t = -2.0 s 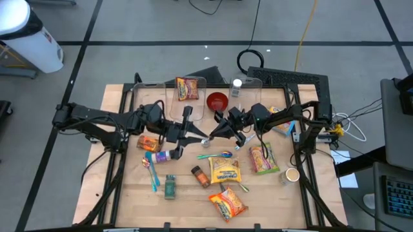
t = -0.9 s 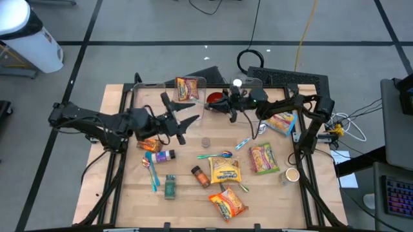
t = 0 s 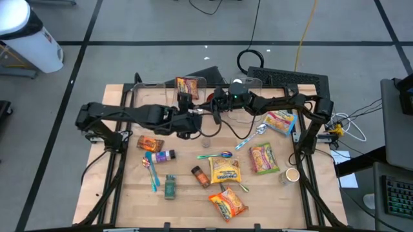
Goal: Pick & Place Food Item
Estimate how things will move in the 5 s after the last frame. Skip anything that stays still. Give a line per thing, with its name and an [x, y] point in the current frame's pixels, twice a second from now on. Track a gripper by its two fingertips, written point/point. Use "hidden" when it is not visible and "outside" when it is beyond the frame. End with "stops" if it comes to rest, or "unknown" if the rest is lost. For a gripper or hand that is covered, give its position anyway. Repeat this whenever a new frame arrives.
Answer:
fork with blue patterned handle: [186, 108] hidden hidden hidden hidden [182, 104] [157, 92] [142, 98] [139, 99] [142, 92] hidden
robot's left gripper: [194, 105]/[194, 114] [185, 102]/[185, 112] [183, 101]/[183, 108] [183, 105]/[183, 107] [183, 105]/[183, 106] [175, 103]/[175, 104] [150, 97]/[150, 98] [140, 103]/[141, 104] [138, 102]/[139, 102] [143, 94]/[144, 94] [153, 98]/[154, 98]
robot's right gripper: [199, 106]/[199, 106] [199, 107]/[199, 107] [199, 107]/[199, 107] [199, 107]/[199, 107] [199, 108]/[199, 107] [199, 108]/[199, 103] [200, 102]/[200, 96] [201, 96]/[201, 90] [202, 93]/[202, 87] stops

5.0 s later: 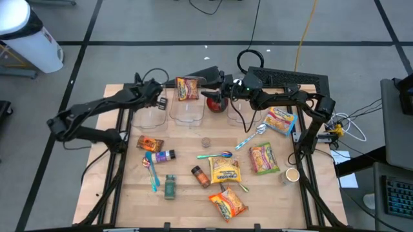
robot's left gripper: [153, 98]/[154, 98] [155, 103]/[156, 103] [153, 106]/[156, 107] [154, 104]/[157, 105] [153, 95]/[155, 95] [153, 100]/[155, 102] [169, 110]/[169, 112] [160, 124]/[159, 128] [144, 121]/[144, 125] [148, 105]/[149, 109] [153, 122]/[153, 126]
robot's right gripper: [202, 92]/[202, 86] [201, 93]/[201, 87] [201, 94]/[201, 88] [201, 94]/[201, 88] [201, 94]/[201, 88] [201, 94]/[201, 88] [201, 95]/[201, 90] [197, 108]/[197, 102] [193, 120]/[193, 114] [192, 127]/[191, 120] [192, 127]/[191, 119]

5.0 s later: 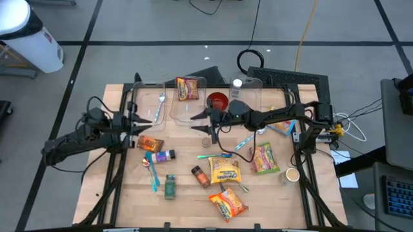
small shaker with silver lid: [206, 142] [206, 142] [206, 142] [206, 142] [206, 142] [206, 142] [206, 142] [206, 142] [206, 142] [206, 140] [215, 121]
robot's left gripper: [153, 122]/[153, 126] [160, 115]/[160, 118] [162, 132]/[162, 135] [167, 134]/[167, 137] [173, 132]/[173, 136] [176, 130]/[176, 133] [176, 127]/[177, 130] stops
robot's right gripper: [192, 127]/[191, 119] [191, 126]/[191, 118] [201, 140]/[200, 133] [204, 146]/[202, 139] [203, 144]/[202, 133] [201, 144]/[201, 133] [201, 147]/[201, 137] [202, 146]/[202, 135] [204, 146]/[204, 137] [203, 144]/[203, 138] [211, 123]/[212, 116]

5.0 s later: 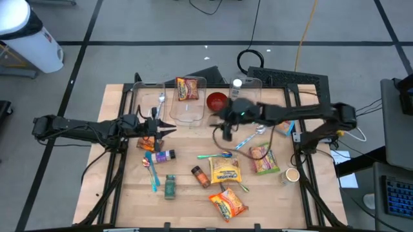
small shaker with silver lid: [215, 121] [241, 97] [245, 92] [238, 97] [236, 99] stops
robot's right gripper: [211, 123]/[212, 116] [236, 94]/[239, 87] [242, 91]/[245, 86] [234, 101]/[237, 96] stops

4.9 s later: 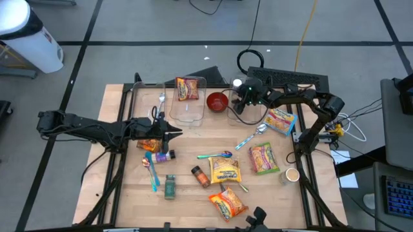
robot's left gripper: [183, 130]/[183, 133] [183, 130]/[183, 133] [183, 129]/[184, 132] [183, 129]/[184, 132] [183, 129]/[184, 132] [183, 129]/[184, 132] [183, 129]/[184, 132] [178, 132]/[178, 135] [174, 130]/[174, 133] [179, 132]/[179, 135] [187, 135]/[187, 138]
robot's right gripper: [232, 100]/[235, 96] [233, 101]/[236, 96] [232, 100]/[236, 95] [232, 100]/[236, 95] [231, 100]/[236, 94] [231, 98]/[235, 92] [237, 96]/[241, 90] [240, 106]/[244, 99] [241, 109]/[243, 101] [240, 115]/[241, 106] [237, 123]/[237, 114]

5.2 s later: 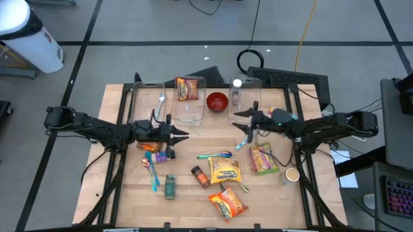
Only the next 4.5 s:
robot's right gripper: [231, 122]/[233, 114] [241, 107]/[246, 100] [271, 104]/[277, 98] [281, 107]/[287, 102] [285, 113]/[290, 108] [284, 116]/[289, 111] [283, 116]/[286, 113] [281, 117]/[281, 117] [285, 118]/[285, 118] [284, 111]/[284, 111]

